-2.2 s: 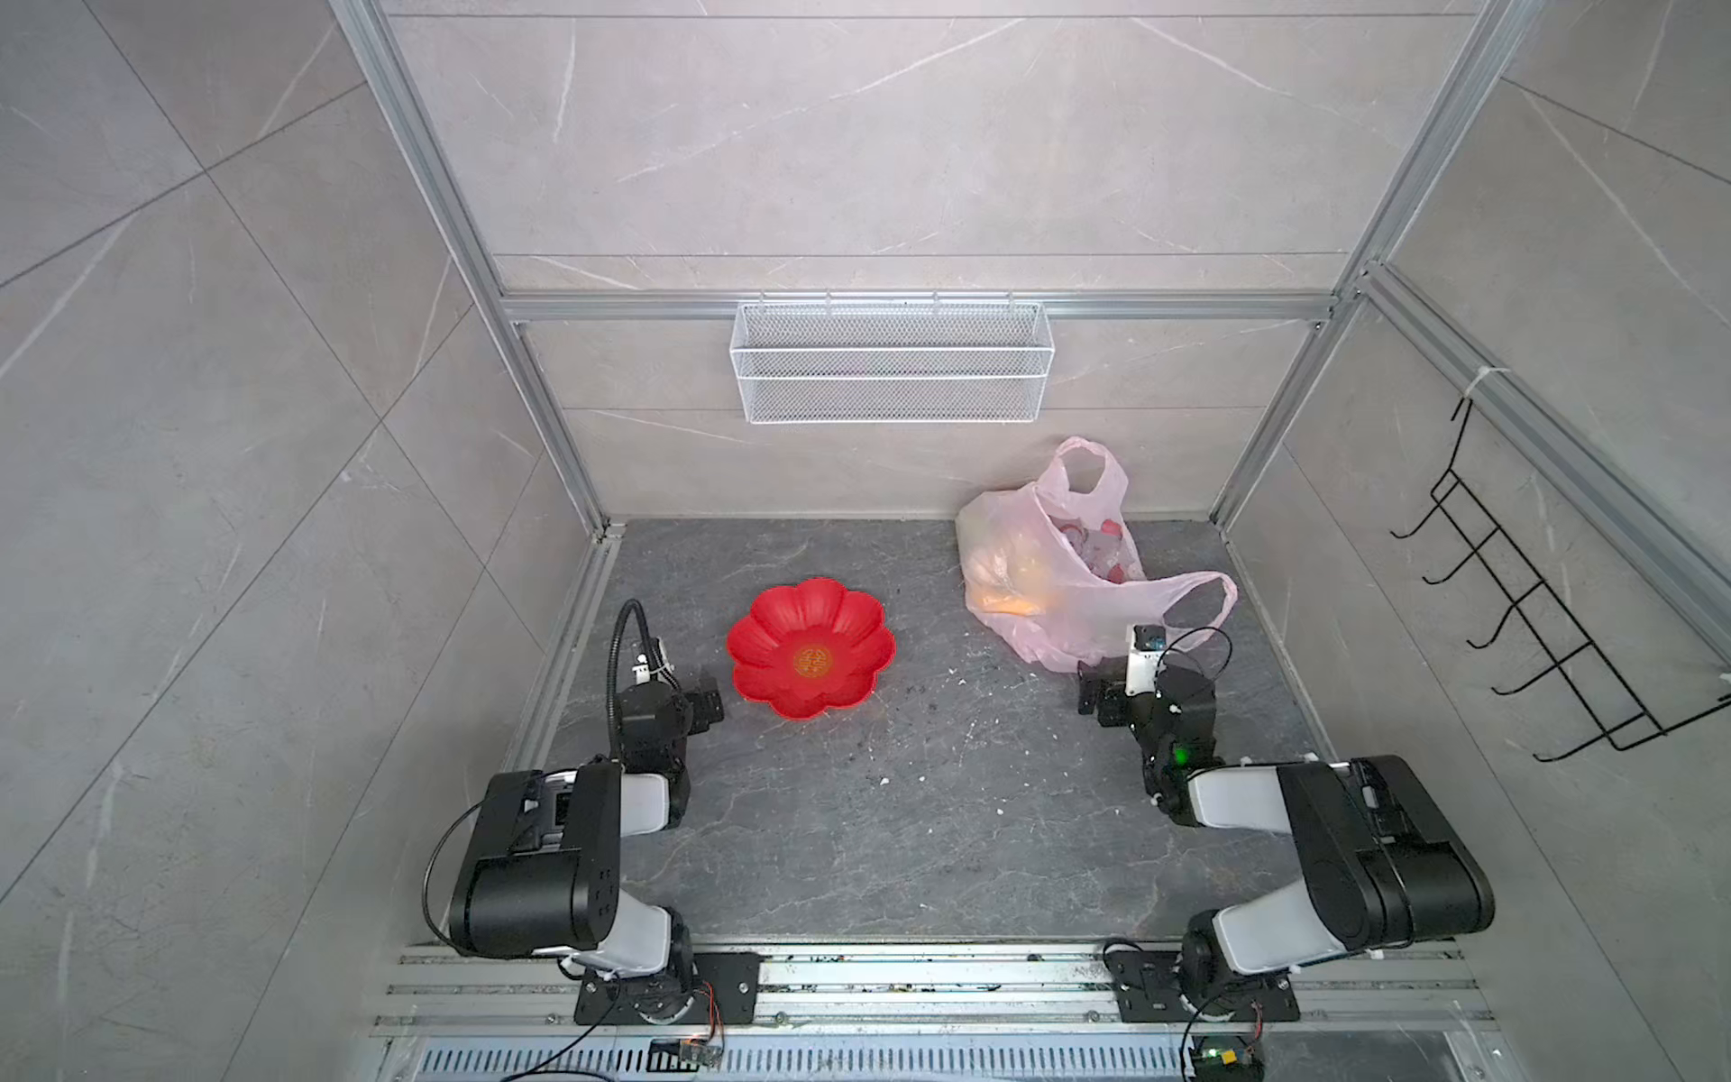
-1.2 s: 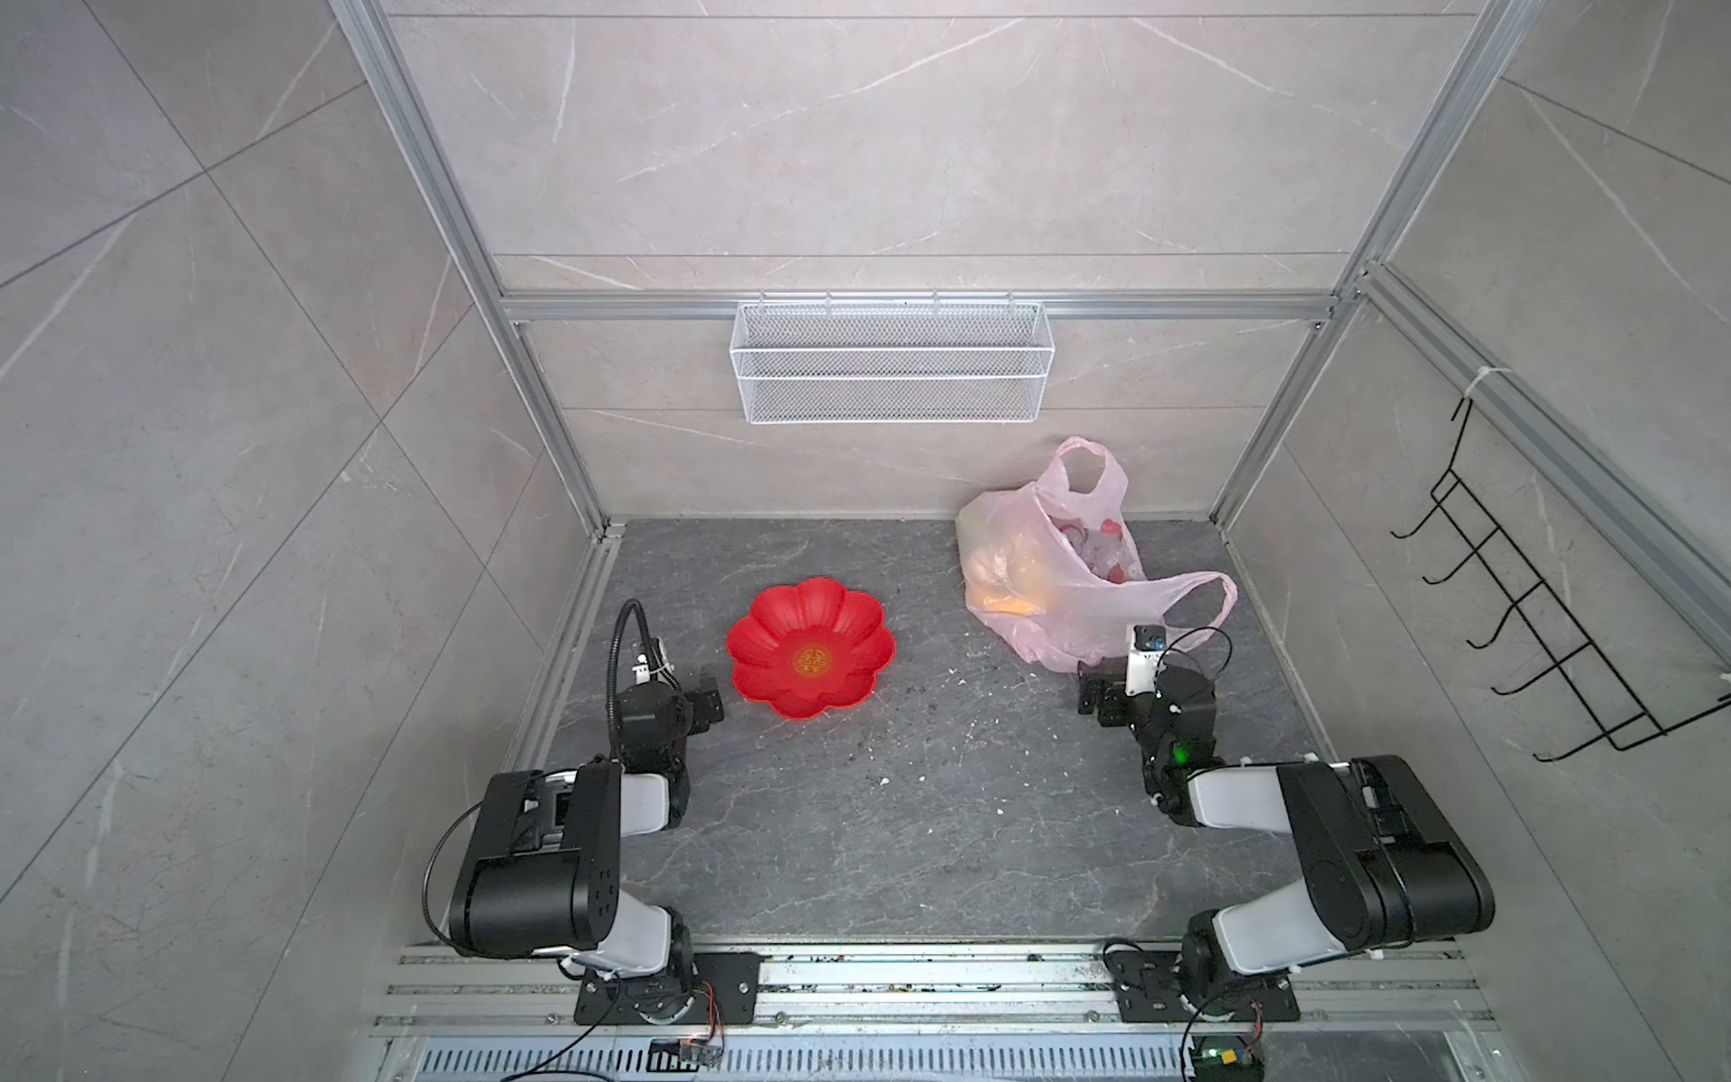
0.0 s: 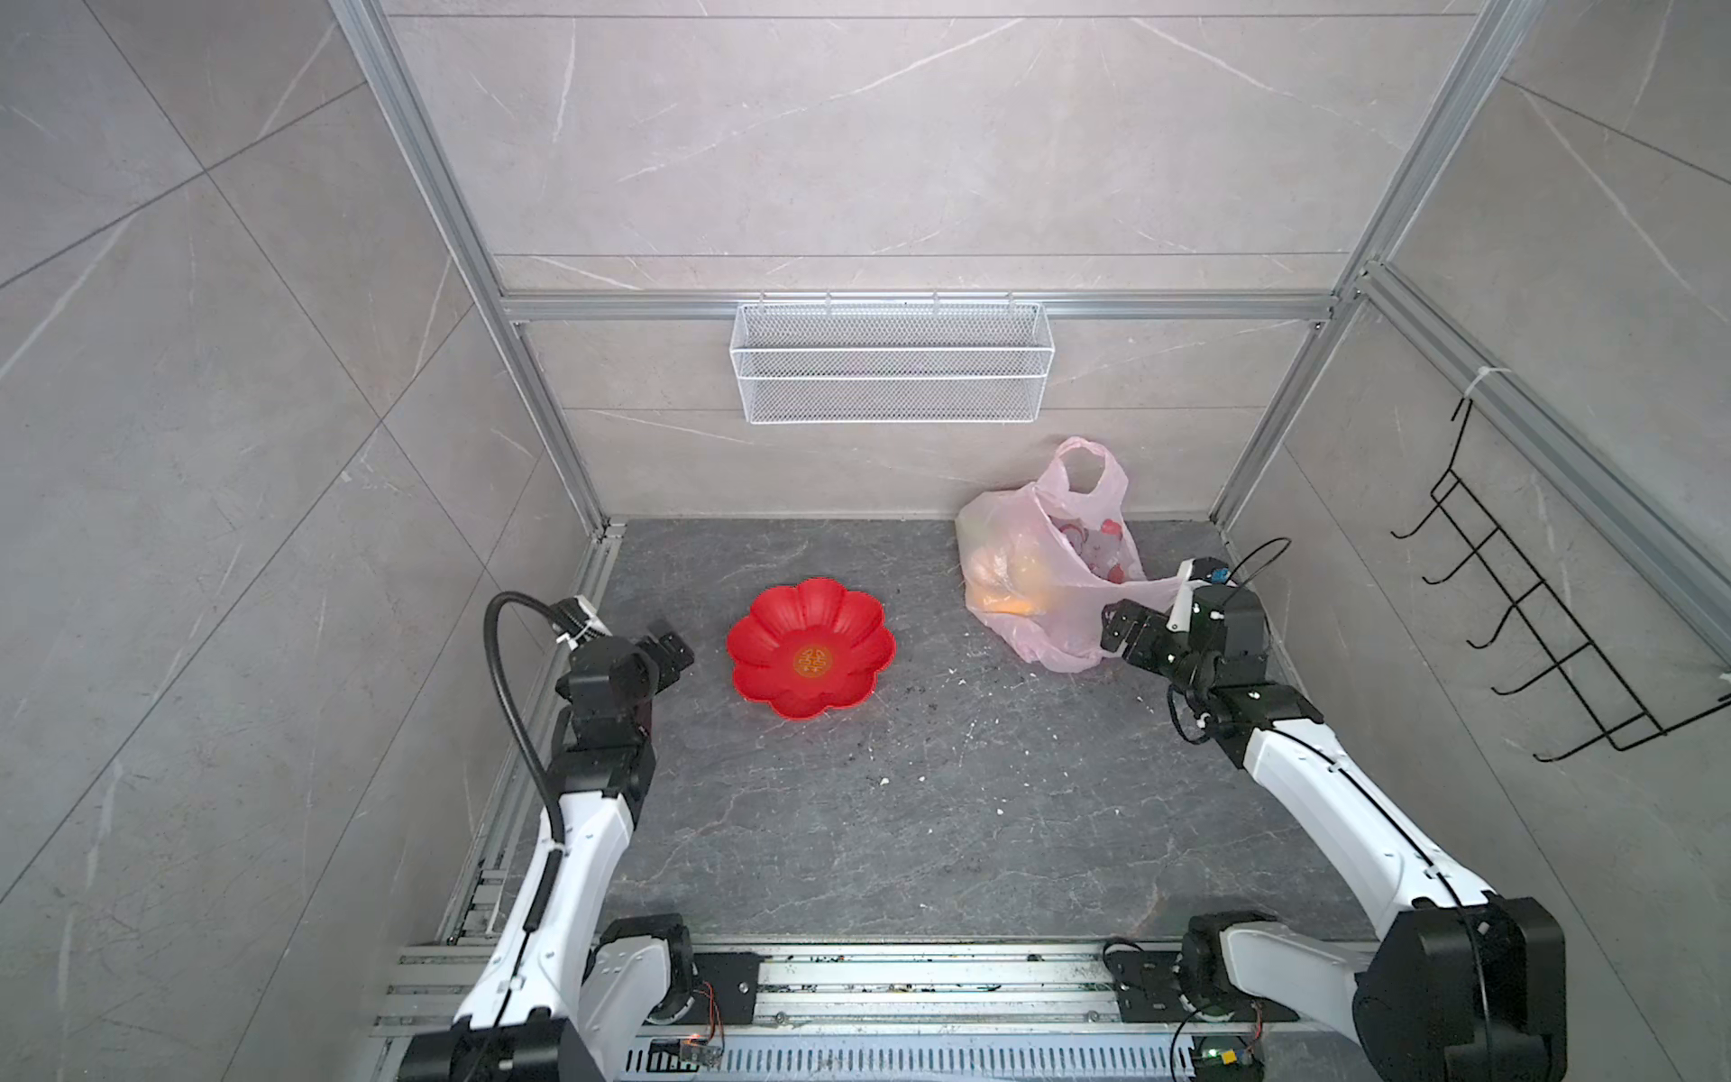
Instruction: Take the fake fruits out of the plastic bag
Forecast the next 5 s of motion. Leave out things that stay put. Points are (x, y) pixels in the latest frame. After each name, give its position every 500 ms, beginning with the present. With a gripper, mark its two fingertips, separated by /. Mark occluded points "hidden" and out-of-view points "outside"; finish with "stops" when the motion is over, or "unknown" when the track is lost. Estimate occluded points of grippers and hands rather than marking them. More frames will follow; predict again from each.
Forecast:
red flower-shaped bowl: (811, 646) (811, 646) (813, 646) (827, 646) (899, 678) (1025, 753) (1066, 757) stops
left gripper: (679, 638)/(690, 663) (722, 649)/(730, 671) (746, 664)/(750, 683) (764, 658)/(764, 677) (834, 676)/(831, 695) (955, 722)/(949, 741) (994, 723)/(989, 742) (988, 716)/(982, 742) (1000, 634)/(994, 668) (1026, 552)/(1023, 581) (1013, 579)/(1009, 606)
right gripper: (1109, 609)/(1101, 644) (1077, 641)/(1071, 674) (1067, 648)/(1064, 680) (1058, 653)/(1056, 685) (1051, 659)/(1051, 691) (1067, 661)/(1066, 694) (1091, 655)/(1087, 690) (1111, 646)/(1103, 683) (1132, 645)/(1121, 683) (1138, 656)/(1127, 694) (1105, 615)/(1098, 651)

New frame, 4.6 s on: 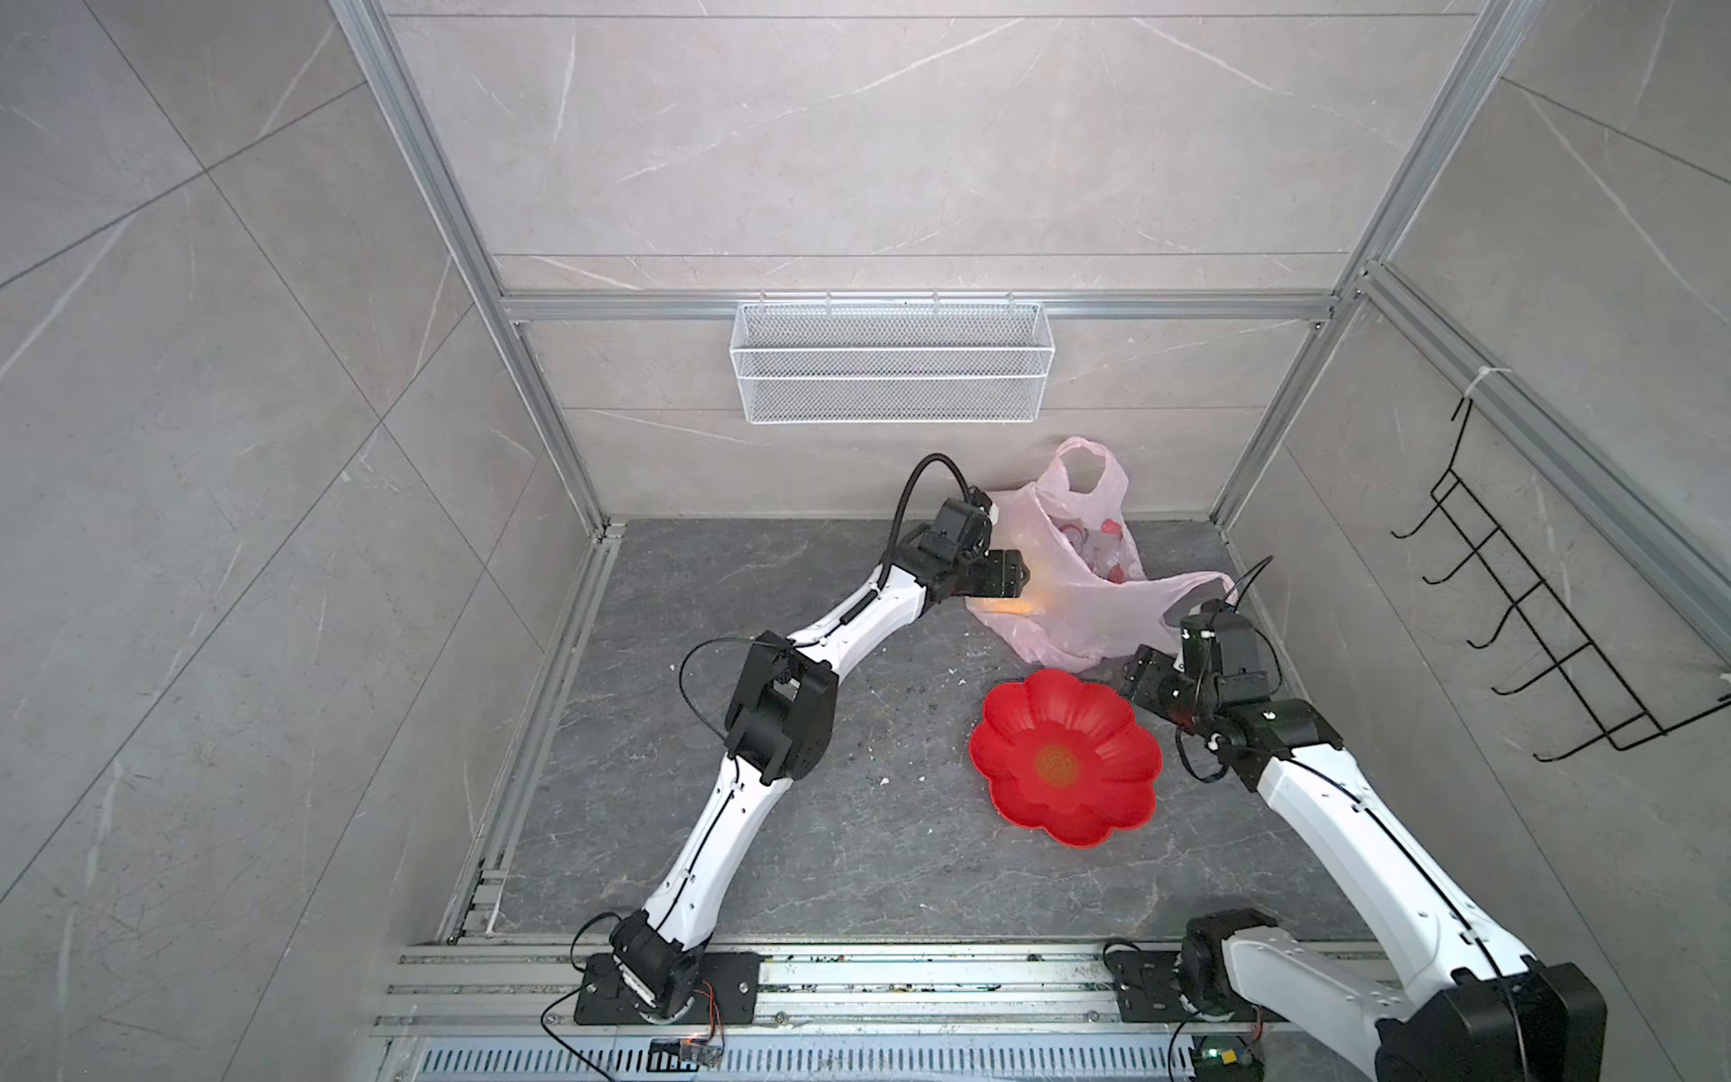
pink plastic bag: (1066, 568) (1066, 568) (1066, 568) (1066, 568) (1053, 569) (1041, 571) (930, 615) (836, 641) stops
orange-yellow fake banana: (1009, 603) (1014, 603) (1014, 603) (1006, 603) (999, 605) (993, 606) (885, 661) hidden (860, 646) stops
left gripper: (1025, 563)/(1022, 590) (1010, 583)/(1005, 610) (989, 610)/(982, 638) (960, 646)/(949, 679) (933, 660)/(925, 694) (906, 674)/(901, 709) (792, 714)/(795, 745) (732, 746)/(741, 774) (766, 661)/(775, 697) (801, 608)/(806, 642) (804, 601)/(805, 625)
right gripper: (1136, 657)/(1125, 695) (1097, 605)/(1091, 639) (1060, 562)/(1059, 592) (1025, 533)/(1028, 557) (985, 537)/(990, 559) (944, 541)/(952, 560) (808, 624)/(820, 643) (792, 694)/(818, 721) (933, 712)/(947, 755) (1041, 727)/(1052, 784) (1094, 749)/(1101, 808)

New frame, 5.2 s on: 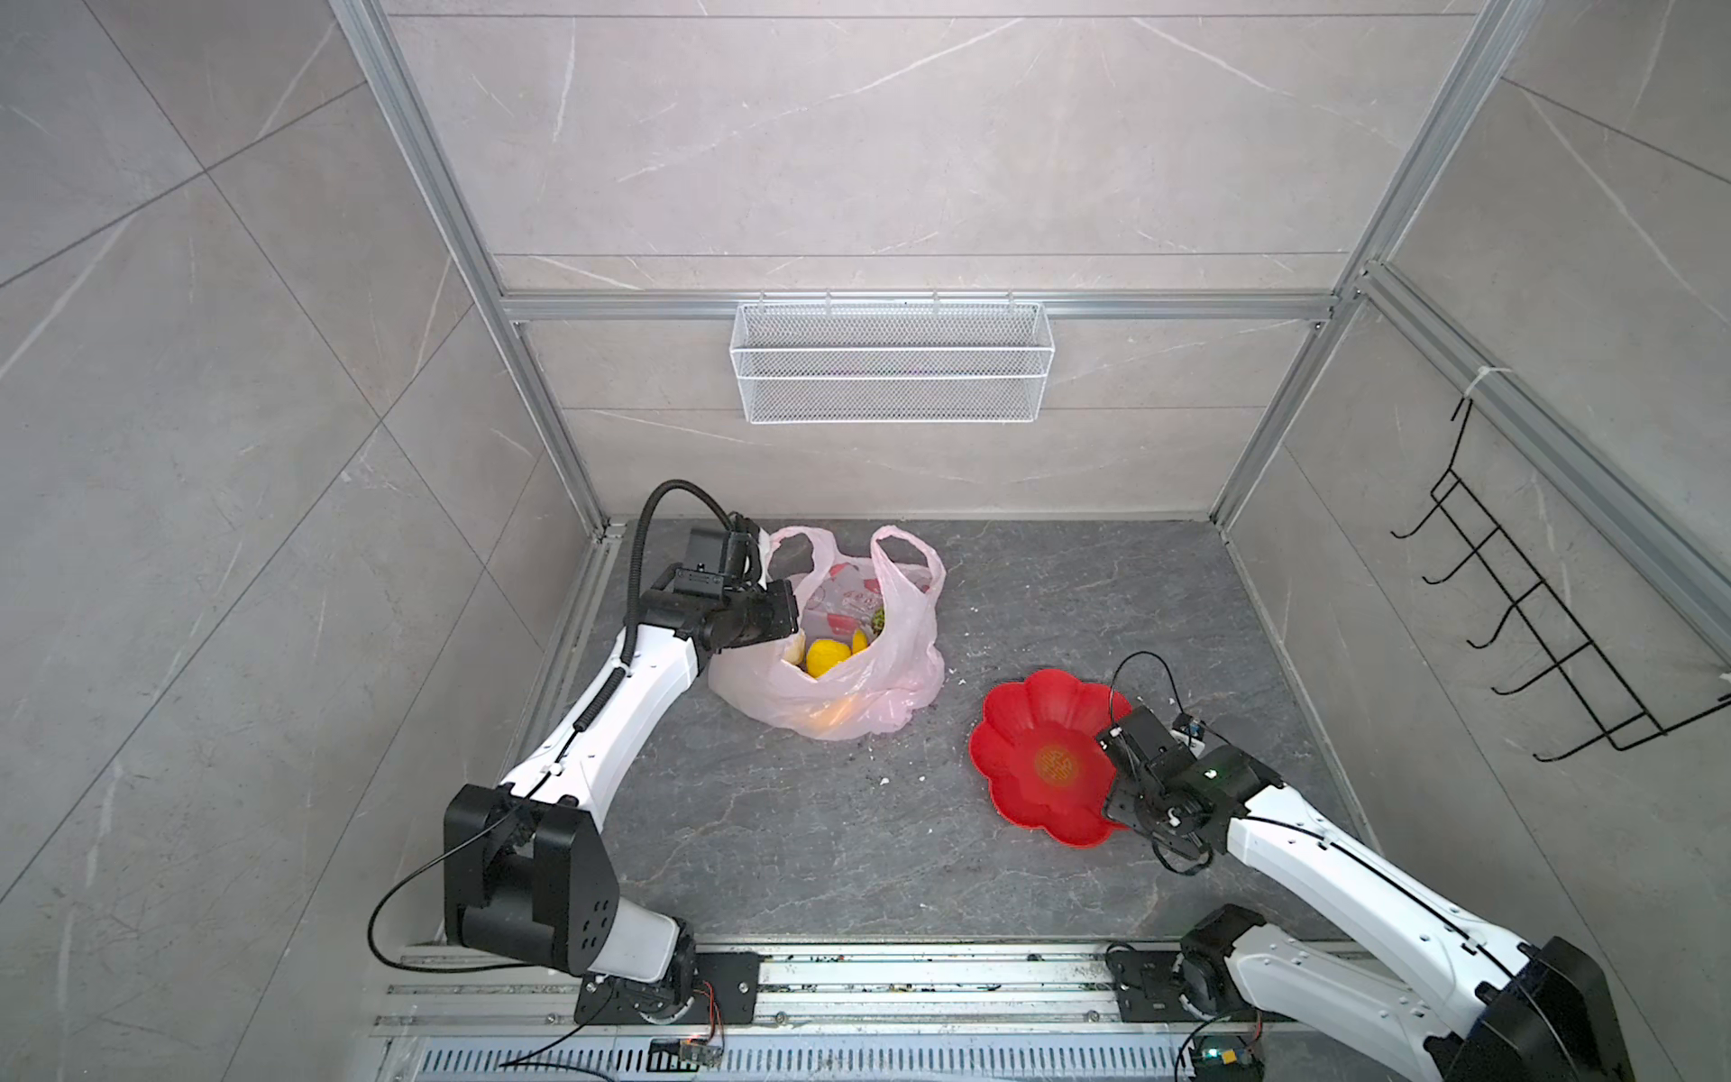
red flower-shaped bowl: (1066, 757) (1052, 748) (1047, 728) (1053, 711) (1064, 701) stops
pink plastic bag: (830, 644) (830, 646) (830, 648) (831, 660) (832, 679) (832, 691) (828, 695) (824, 704) (833, 723) (830, 739) (828, 739)
round yellow fake fruit: (828, 660) (828, 660) (828, 660) (833, 673) (841, 695) (844, 709) stops
orange-yellow fake banana: (860, 646) (860, 646) (860, 646) (862, 661) (864, 686) (863, 699) (857, 695) (860, 699) (871, 715) stops
large green fake fruit: (879, 625) hidden hidden hidden hidden hidden hidden hidden (878, 661) (888, 678) (892, 686)
beige fake fruit: hidden (790, 649) (791, 651) hidden hidden hidden hidden (800, 729) (798, 736) hidden (798, 733)
beige fake fruit: hidden (787, 684) (787, 688) hidden hidden hidden hidden (830, 753) stops
left gripper: (798, 606)/(798, 625) (782, 625)/(784, 644) (776, 639)/(779, 658) (794, 677)/(798, 694) (823, 732)/(830, 745) (846, 773)/(854, 784) (857, 793)/(865, 803) (843, 802)/(851, 813) (831, 826)/(840, 838) (841, 848)/(852, 867) (815, 824)/(828, 845)
right gripper: (1104, 760)/(1109, 817) (1104, 776)/(1107, 805) (1105, 759)/(1108, 778) (1090, 719)/(1091, 744) (1063, 677)/(1062, 712) (993, 654)/(993, 695) (857, 660)/(865, 701) (869, 690)/(876, 721) (916, 743)/(922, 767) (926, 773)/(933, 792) (937, 769)/(943, 788)

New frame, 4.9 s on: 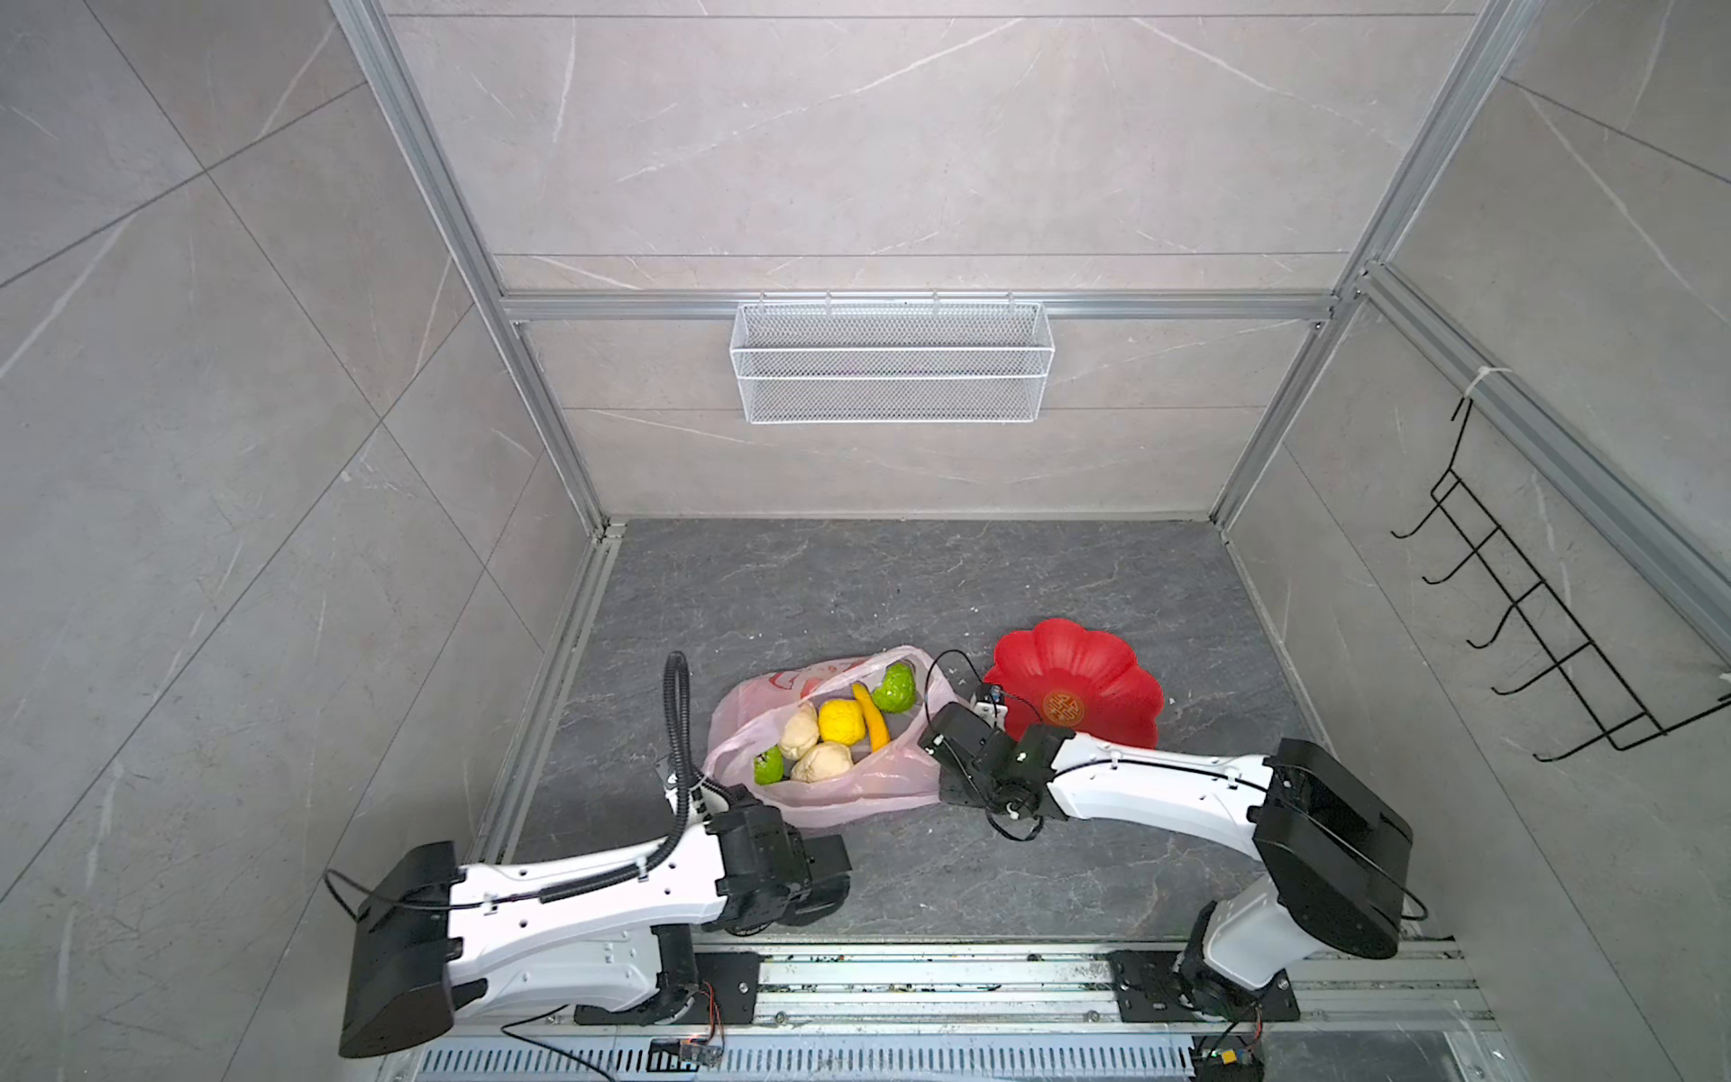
pink plastic bag: (828, 741) (828, 732) (828, 735) (826, 734) (822, 736) (825, 738) (834, 725) (838, 703) (831, 709) (829, 719) (832, 731)
large green fake fruit: (893, 687) (888, 680) (887, 679) (887, 679) (887, 682) (886, 681) (878, 668) (863, 644) (867, 646) (869, 652) (870, 662)
left gripper: (830, 841)/(841, 860) (751, 753)/(776, 786) (814, 643)/(817, 689) (872, 635)/(861, 662) (854, 672)/(839, 689) (814, 714)/(801, 730) (784, 744)/(776, 761) (790, 757)/(782, 774) (817, 670)/(807, 698) (821, 660)/(811, 691) (810, 701)/(801, 729)
right gripper: (939, 771)/(944, 790) (932, 762)/(937, 781) (930, 760)/(936, 779) (935, 764)/(940, 783) (939, 762)/(944, 781) (943, 749)/(949, 768) (930, 703)/(936, 722) (898, 644)/(903, 663) (902, 671)/(911, 701) (892, 698)/(903, 733) (874, 725)/(885, 760)

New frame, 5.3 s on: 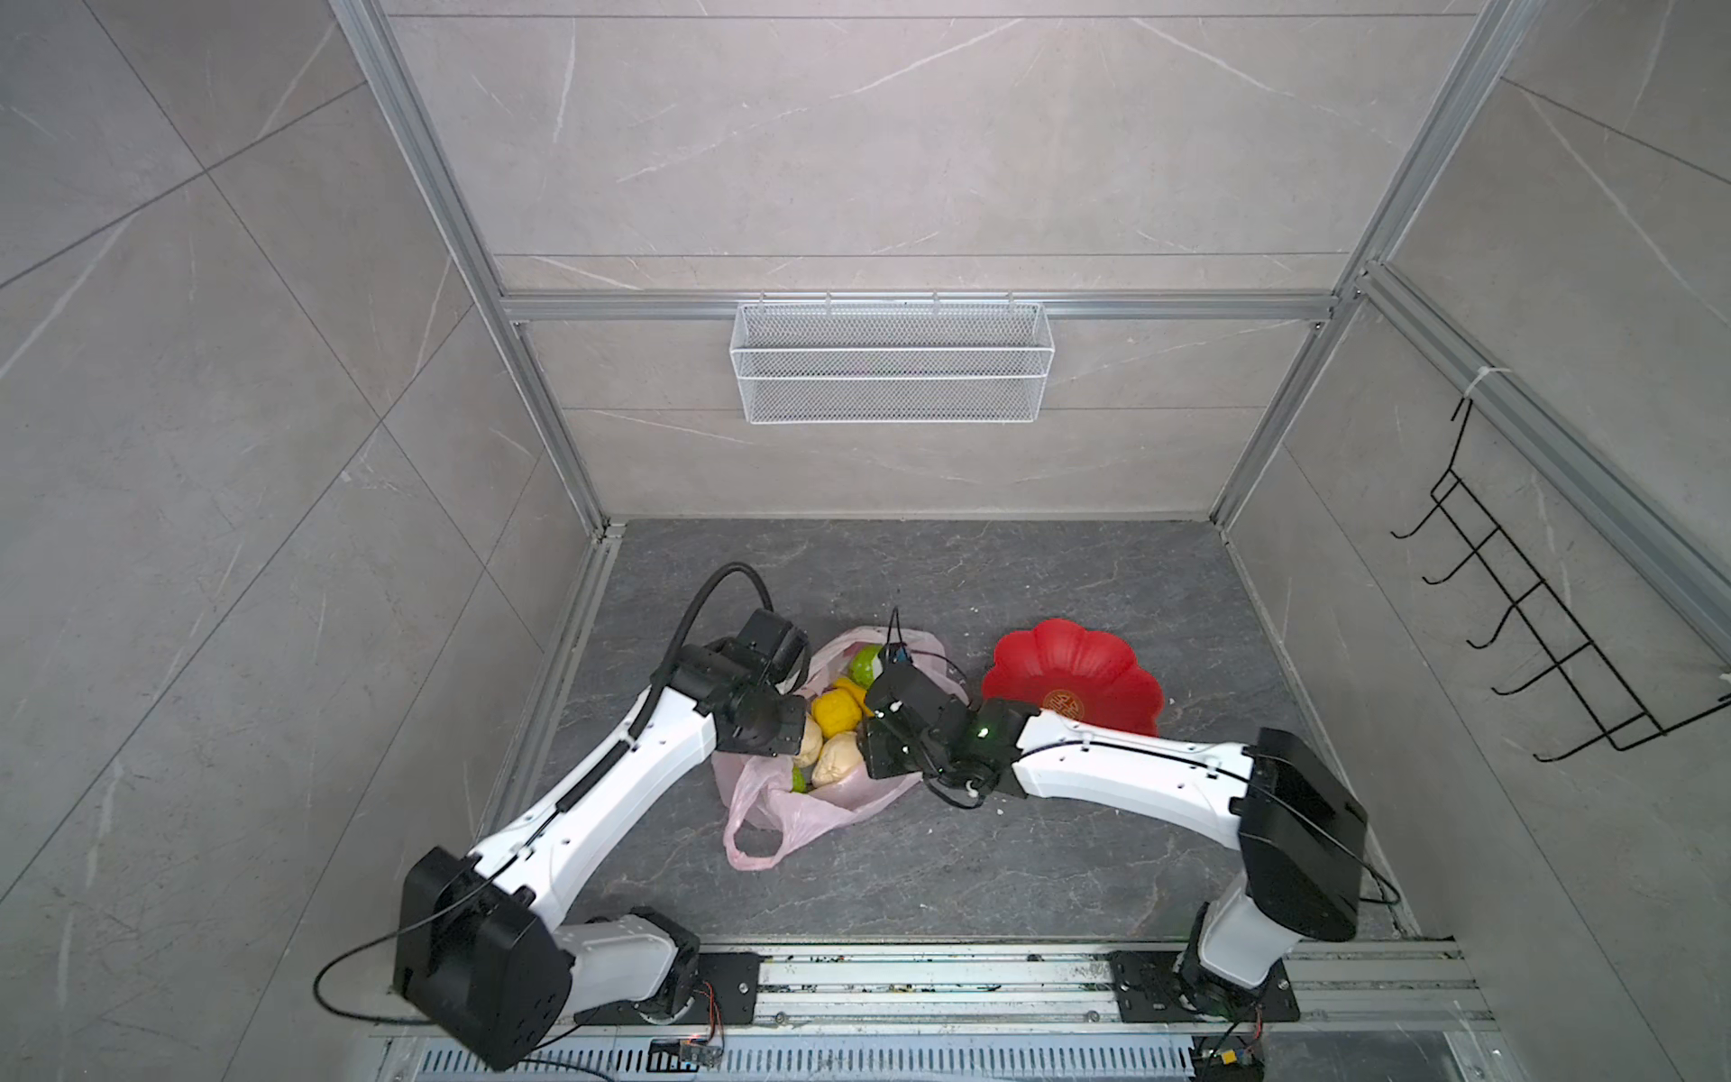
left gripper: (803, 725)/(795, 752) (808, 776)/(800, 797) (813, 793)/(804, 811) stops
right gripper: (863, 741)/(874, 776) (839, 760)/(850, 795) (844, 774)/(857, 809) (855, 792)/(871, 827) (834, 784)/(852, 820) (821, 775)/(840, 808) (823, 779)/(842, 811) (823, 782)/(842, 812) (818, 775)/(835, 803) (819, 769)/(834, 793) (822, 763)/(836, 784)

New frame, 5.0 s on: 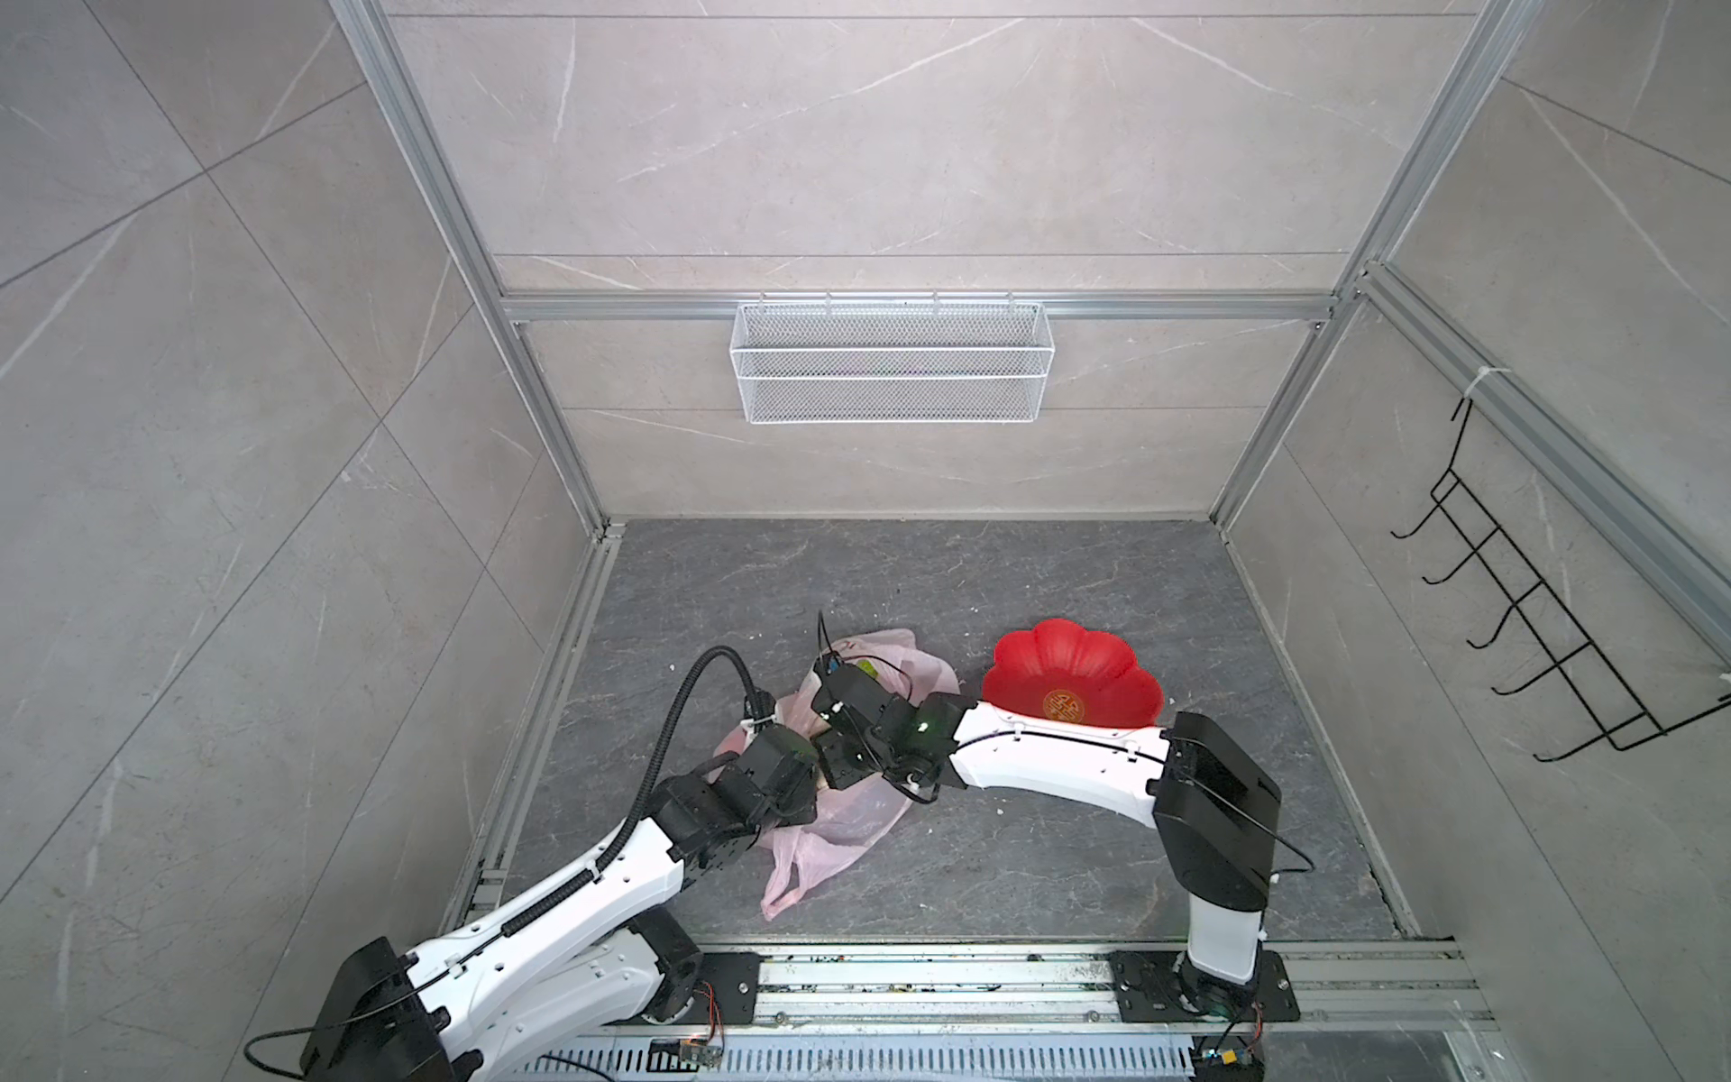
right gripper: (822, 763)/(836, 784) (825, 754)/(839, 775) (833, 749)/(846, 770) (840, 742)/(855, 766) (841, 746)/(857, 775) (828, 757)/(844, 790) (825, 755)/(841, 788) (852, 780)/(870, 816) (883, 805)/(902, 843) (874, 795)/(892, 830) (847, 780)/(864, 812)

